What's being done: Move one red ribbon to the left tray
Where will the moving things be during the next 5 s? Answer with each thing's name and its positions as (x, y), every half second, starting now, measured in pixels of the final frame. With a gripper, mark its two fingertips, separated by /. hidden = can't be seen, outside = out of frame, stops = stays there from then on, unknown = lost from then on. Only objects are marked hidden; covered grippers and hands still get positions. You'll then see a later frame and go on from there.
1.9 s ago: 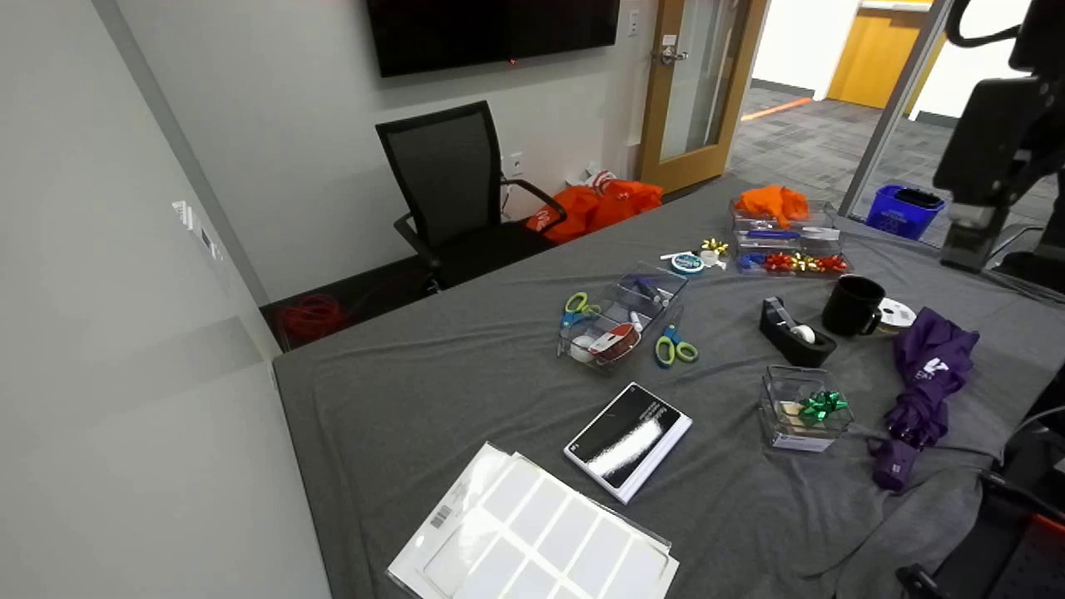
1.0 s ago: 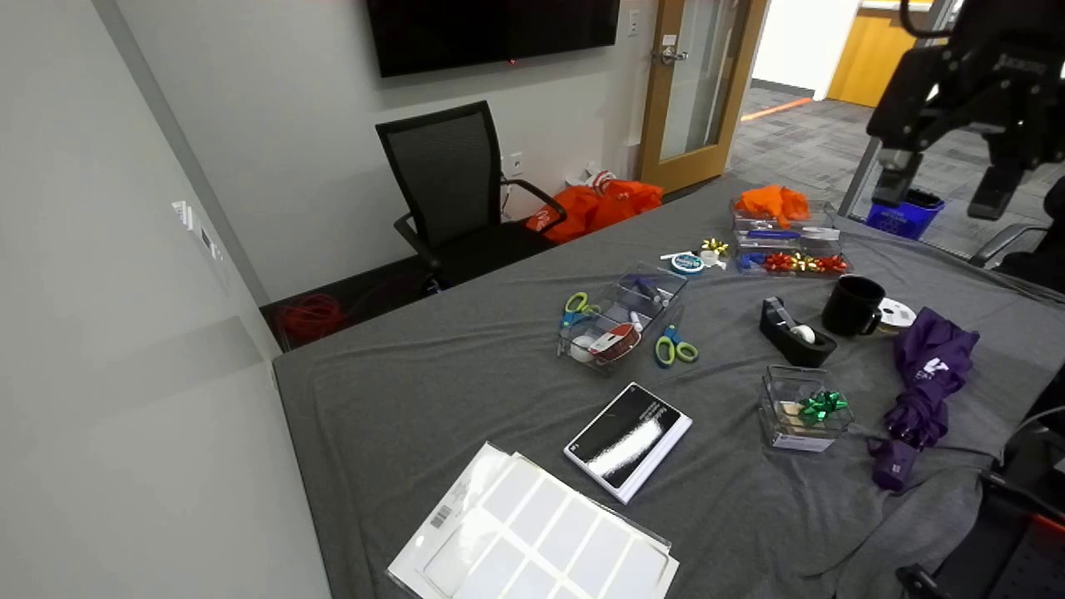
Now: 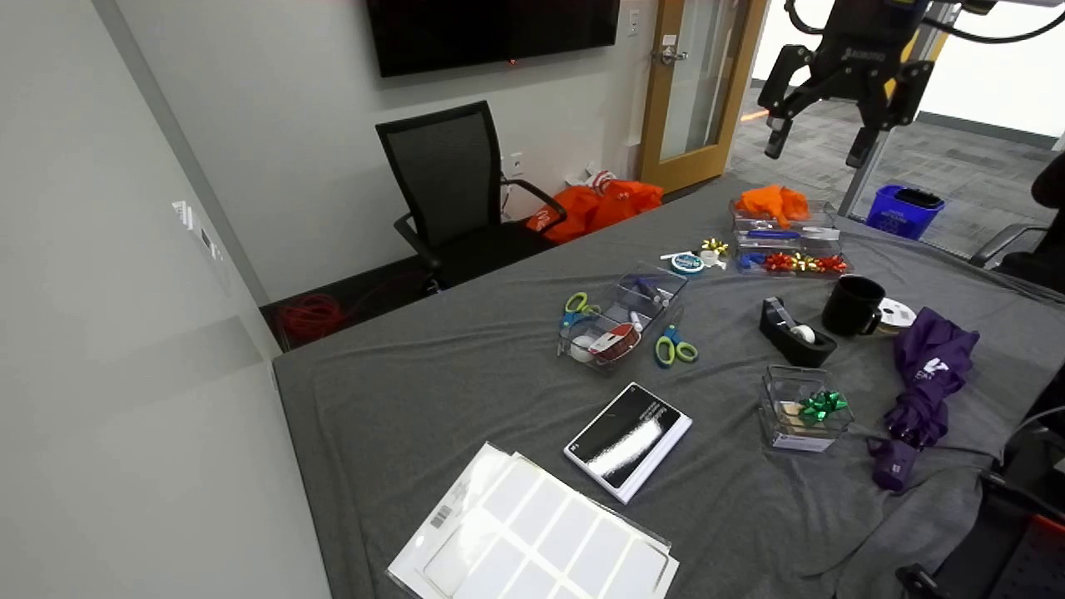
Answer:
gripper: (849, 161)/(776, 153) (849, 162)/(776, 154) (890, 176)/(825, 173) (871, 184)/(814, 183) (855, 182)/(802, 185) (851, 184)/(799, 187) (818, 219)/(774, 220) (801, 236)/(761, 237) (802, 227)/(764, 230) (802, 229)/(764, 232) (804, 248)/(766, 251)

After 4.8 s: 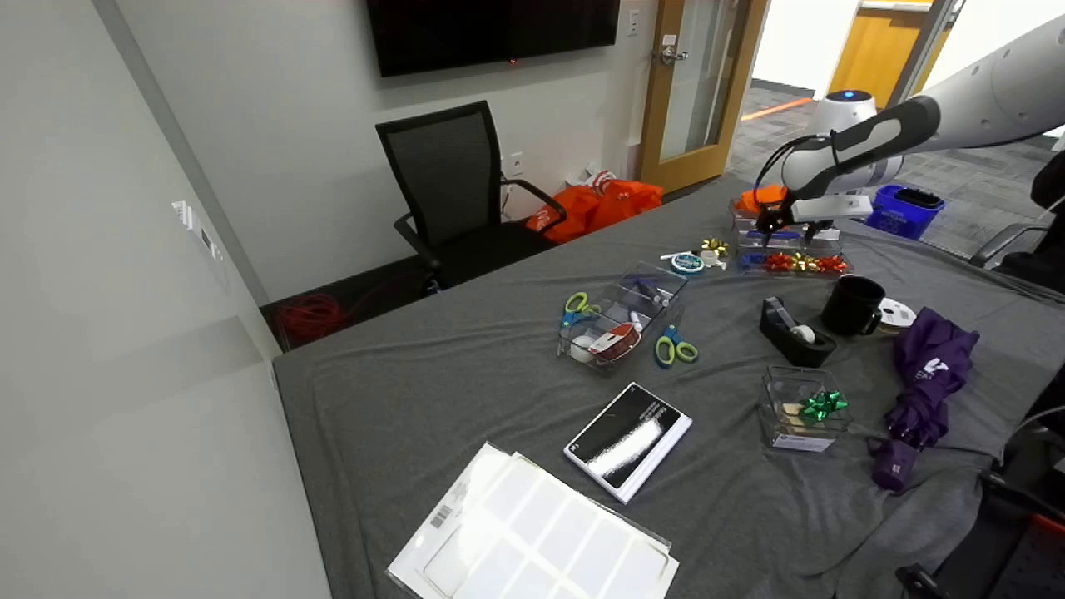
red ribbon bow: (777, 263) (777, 263) (777, 263) (777, 263) (779, 257) (779, 245) (777, 241) (775, 250) (774, 260) (787, 278) (802, 297)
blue ribbon bow: (757, 260) (757, 260) (757, 260) (757, 258) (759, 251) (758, 238) (756, 234) (756, 245) (756, 256) (767, 275) (781, 296)
gripper: (805, 241)/(767, 244) (800, 252)/(763, 253) (797, 256)/(760, 256) (783, 262)/(765, 262) (777, 255)/(776, 255) (780, 241)/(779, 241) (779, 236)/(779, 236) (781, 239)/(781, 239) (772, 257)/(772, 257) (778, 268)/(777, 268) (789, 296)/(789, 296)

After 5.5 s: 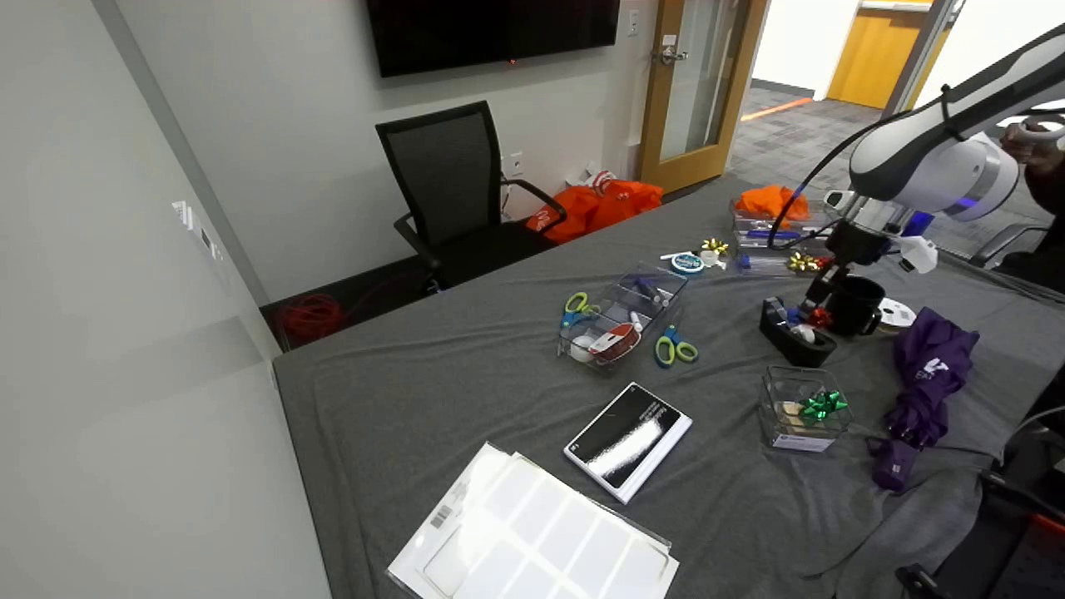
red ribbon bow: (815, 314) (812, 327) (817, 350) (823, 375) (825, 386) (823, 393) stops
blue ribbon bow: (794, 314) (791, 325) (798, 351) (805, 377) (802, 399) (795, 413) stops
gripper: (804, 316)/(804, 316) (799, 322)/(799, 323) (810, 350)/(810, 350) (818, 379)/(818, 380) (817, 384)/(821, 393) (819, 369)/(830, 393) (823, 358)/(834, 385) (840, 316)/(847, 342) (855, 281)/(849, 301) (854, 282)/(847, 302) (844, 261)/(819, 264)

